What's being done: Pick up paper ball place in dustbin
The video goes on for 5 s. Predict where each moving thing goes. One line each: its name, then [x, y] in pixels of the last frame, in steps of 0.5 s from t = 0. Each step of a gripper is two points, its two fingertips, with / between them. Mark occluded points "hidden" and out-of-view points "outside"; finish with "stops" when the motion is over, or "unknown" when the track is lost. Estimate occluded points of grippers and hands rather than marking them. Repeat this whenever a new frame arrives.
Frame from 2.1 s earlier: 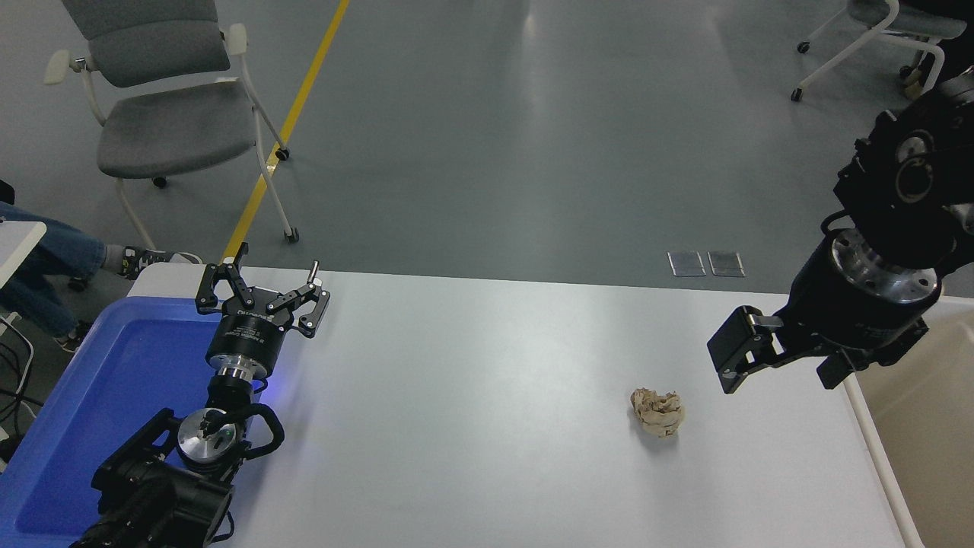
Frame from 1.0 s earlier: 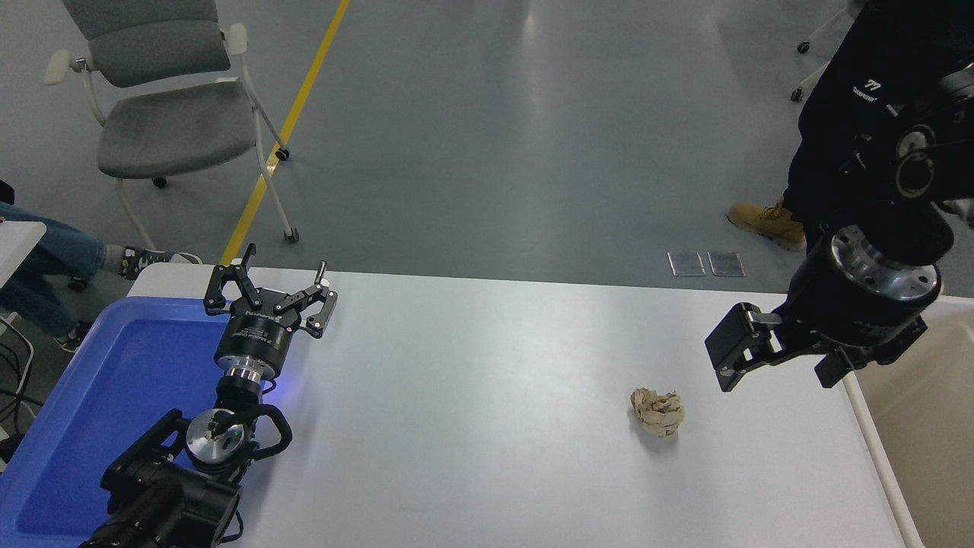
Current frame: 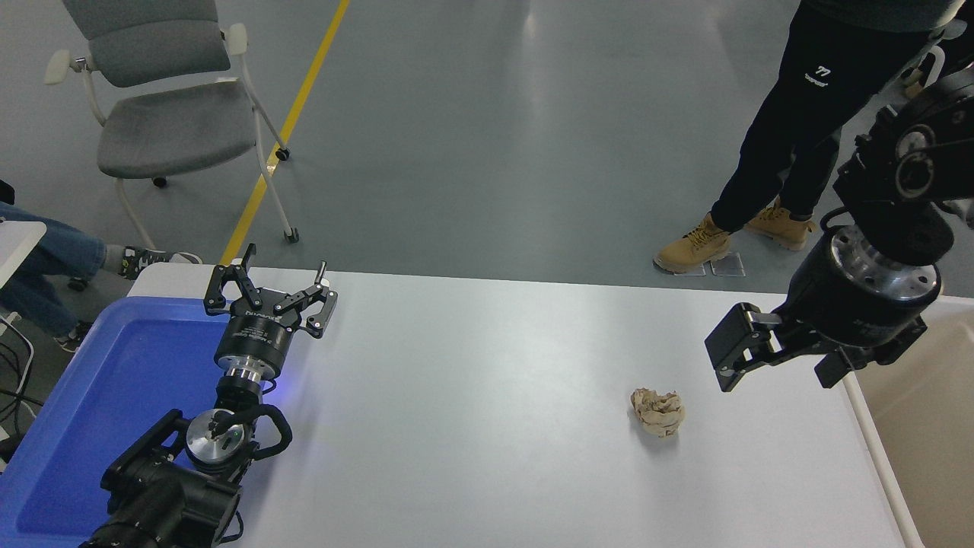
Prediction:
right gripper: [726, 385]/[826, 381] [726, 385]/[826, 381] [726, 387]/[826, 382] [726, 388]/[826, 385] [725, 382]/[823, 381] [692, 378]/[778, 383] [638, 378]/[709, 386] [601, 383]/[658, 392] [601, 396]/[652, 403] [608, 411]/[654, 415] [628, 417]/[661, 422]

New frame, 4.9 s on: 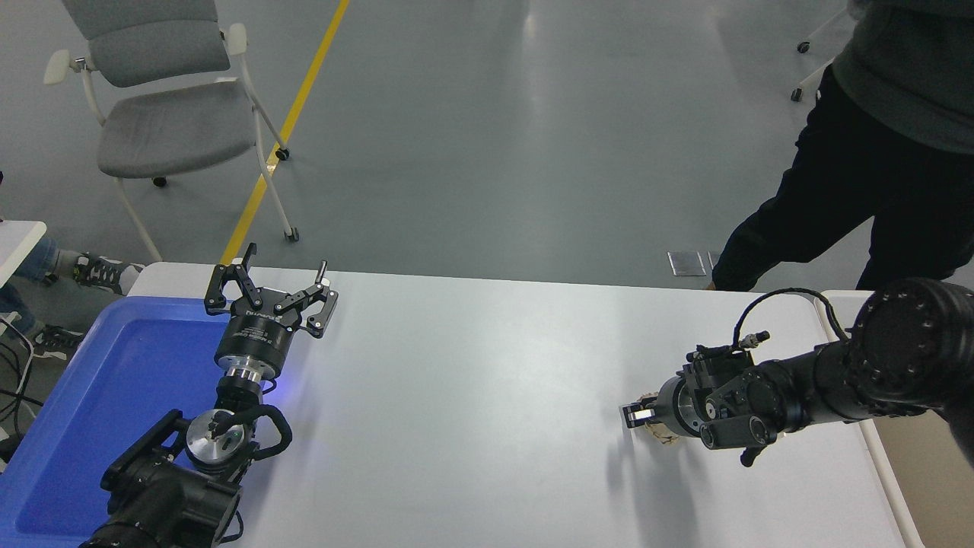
crumpled brown paper ball: [662, 419] [674, 417] [703, 368] [770, 292] [862, 197] [946, 183] [965, 283] [946, 396] hidden hidden hidden
right gripper: [626, 417]/[659, 422] [639, 417]/[673, 423] [671, 350]/[704, 357] [737, 273]/[777, 274] [834, 176]/[878, 180] outside [956, 353]/[972, 341] [936, 407]/[970, 369] [926, 424]/[968, 373] [925, 364]/[962, 301] [771, 269]/[821, 215]

